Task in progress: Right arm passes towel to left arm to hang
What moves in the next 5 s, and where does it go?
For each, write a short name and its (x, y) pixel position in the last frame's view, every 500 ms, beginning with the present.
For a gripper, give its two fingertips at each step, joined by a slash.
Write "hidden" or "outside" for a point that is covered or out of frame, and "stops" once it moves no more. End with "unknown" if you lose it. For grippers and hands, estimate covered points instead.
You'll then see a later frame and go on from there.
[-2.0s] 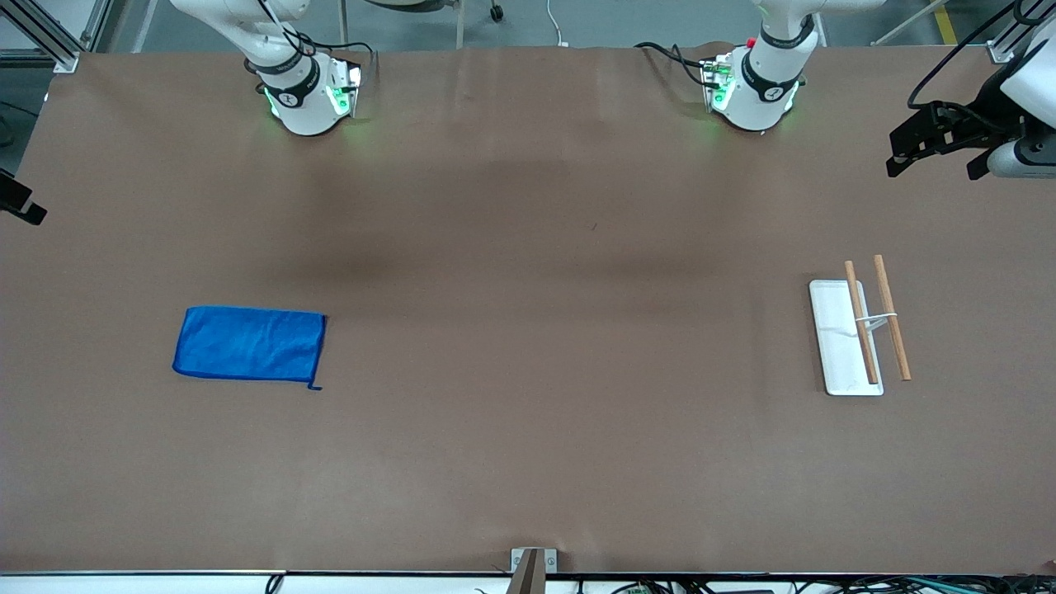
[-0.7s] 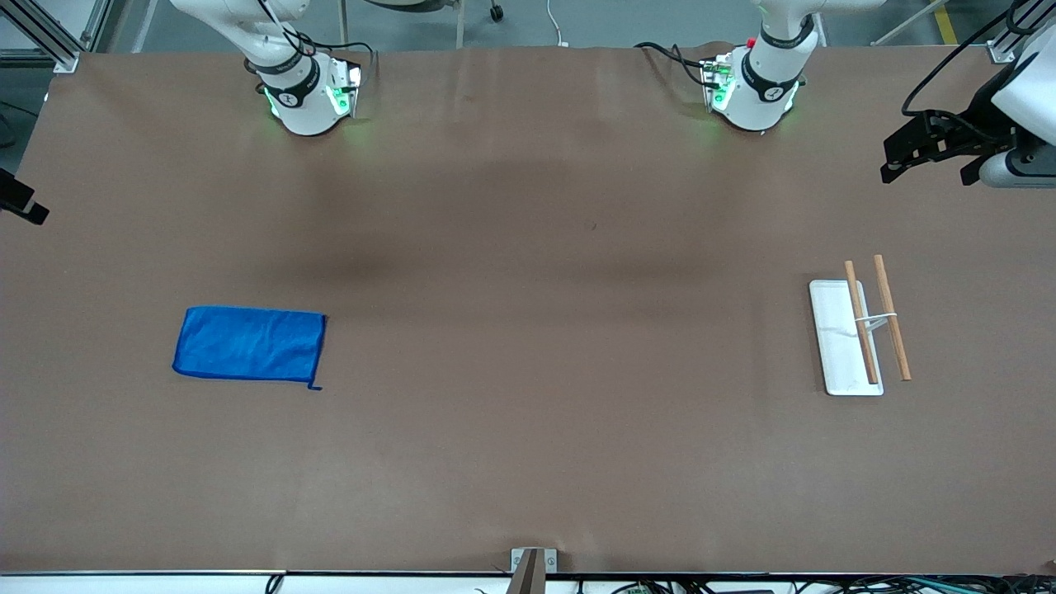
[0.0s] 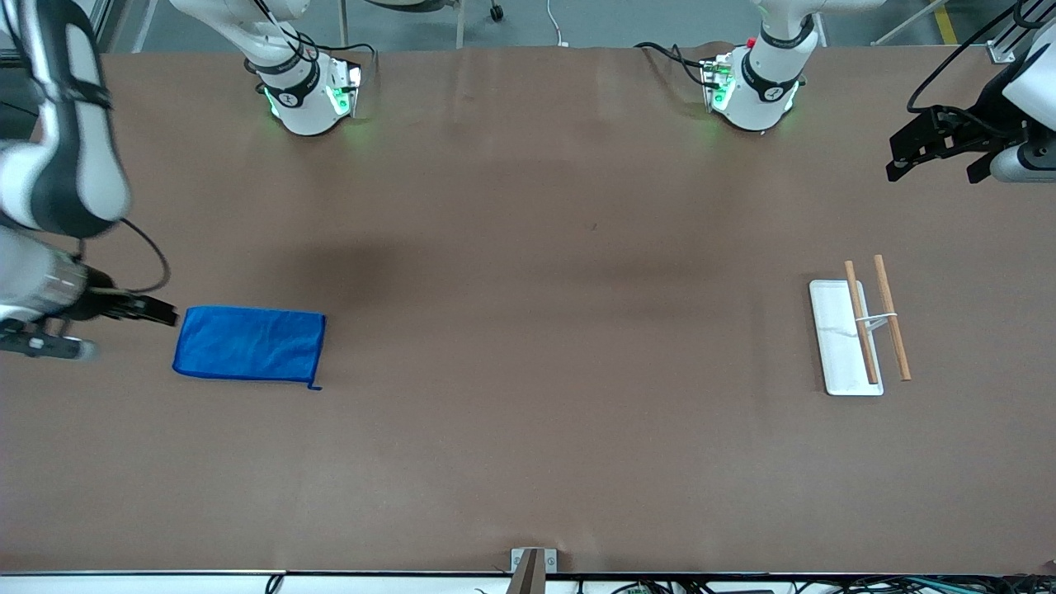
blue towel: (249, 345) (250, 345) (250, 345) (254, 341) (260, 330) (315, 311) (457, 280) (570, 206) (613, 149) (622, 148) (628, 150)
robot's left gripper: (892, 175)/(965, 177) (896, 176)/(969, 178) (904, 180)/(978, 180) (905, 180)/(978, 180) (903, 177)/(976, 177) (895, 165)/(967, 165) (858, 157)/(921, 171) (817, 147)/(844, 177) (773, 140)/(774, 173) (745, 140)/(729, 171) (674, 138)/(662, 171)
robot's right gripper: (123, 315)/(173, 321) (201, 344)/(243, 347) (216, 341)/(253, 343) (233, 339)/(243, 339) (220, 324)/(227, 324) (296, 308)/(303, 307) (446, 271)/(451, 269) (564, 199)/(567, 196) (612, 137)/(614, 134) (627, 135)/(629, 133) (638, 143)/(640, 141)

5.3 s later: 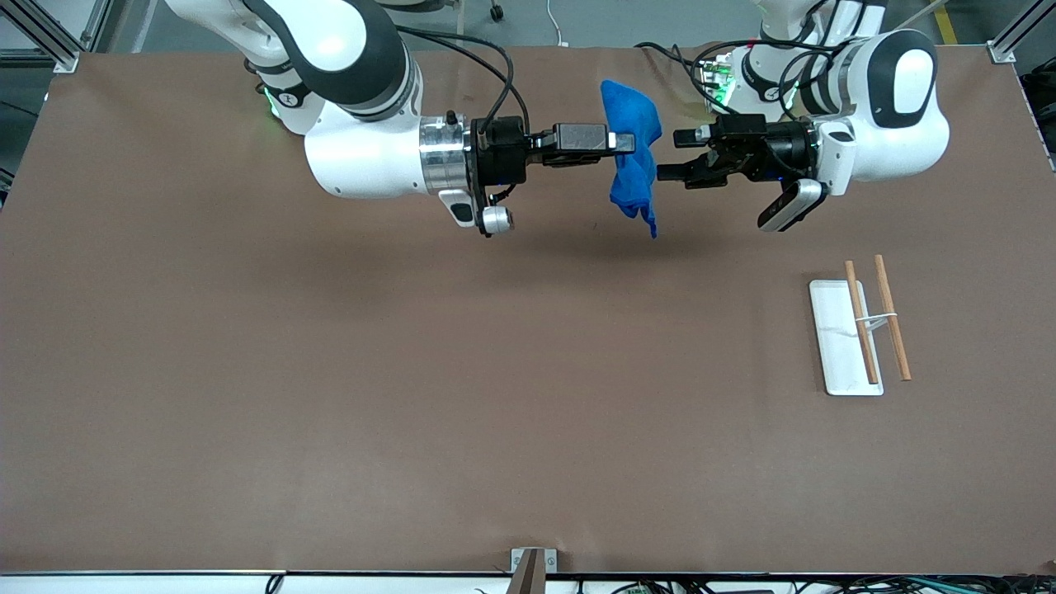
blue towel: (632, 152) (632, 152) (632, 153) (632, 154) (635, 162) (635, 175) (684, 220) (732, 265) (813, 301) (892, 320) (894, 320)
robot's left gripper: (675, 140)/(657, 171) (652, 146)/(637, 172) (654, 156)/(636, 180) (641, 168)/(629, 182) (637, 178)/(637, 179) (640, 186)/(639, 187) (655, 201)/(655, 202) (742, 244)/(743, 245) (858, 293)/(859, 293) (963, 307)/(964, 308) (966, 304)/(973, 305)
robot's right gripper: (638, 143)/(640, 141) (638, 143)/(640, 141) (638, 142)/(641, 140) (639, 143)/(641, 141) (639, 147)/(642, 145) (627, 165)/(631, 161) (469, 254)/(494, 239) (271, 320)/(315, 315) (88, 311)/(148, 317) outside/(52, 226) outside/(33, 224)

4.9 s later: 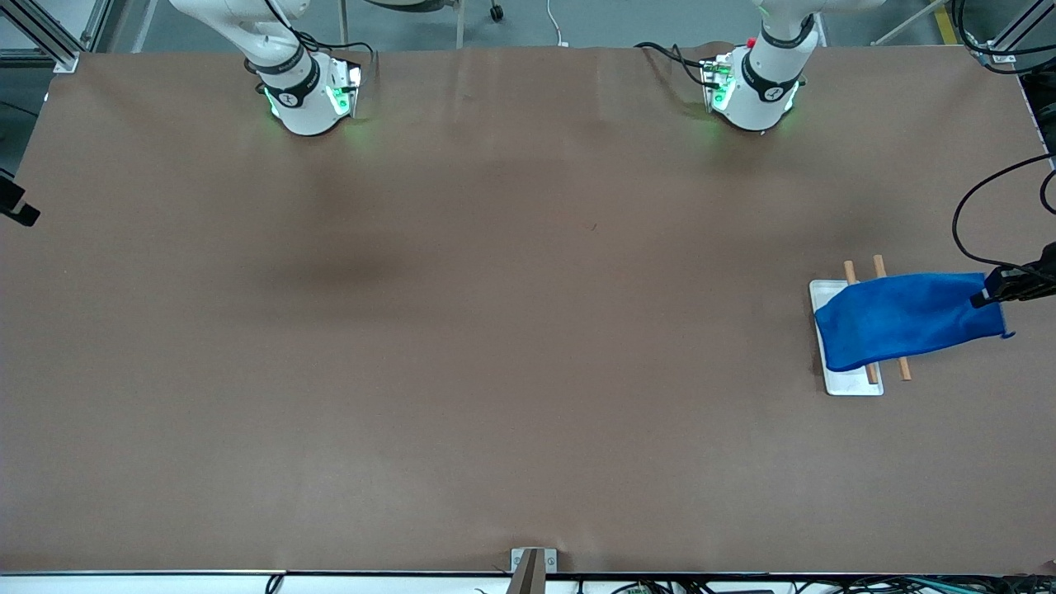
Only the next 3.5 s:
blue towel: (906, 318) (863, 323) stops
robot's left gripper: (972, 304)/(976, 304) (968, 307)/(998, 311) (981, 315)/(1039, 323) (929, 249)/(997, 253) (938, 184)/(1014, 188) (910, 181)/(984, 185) stops

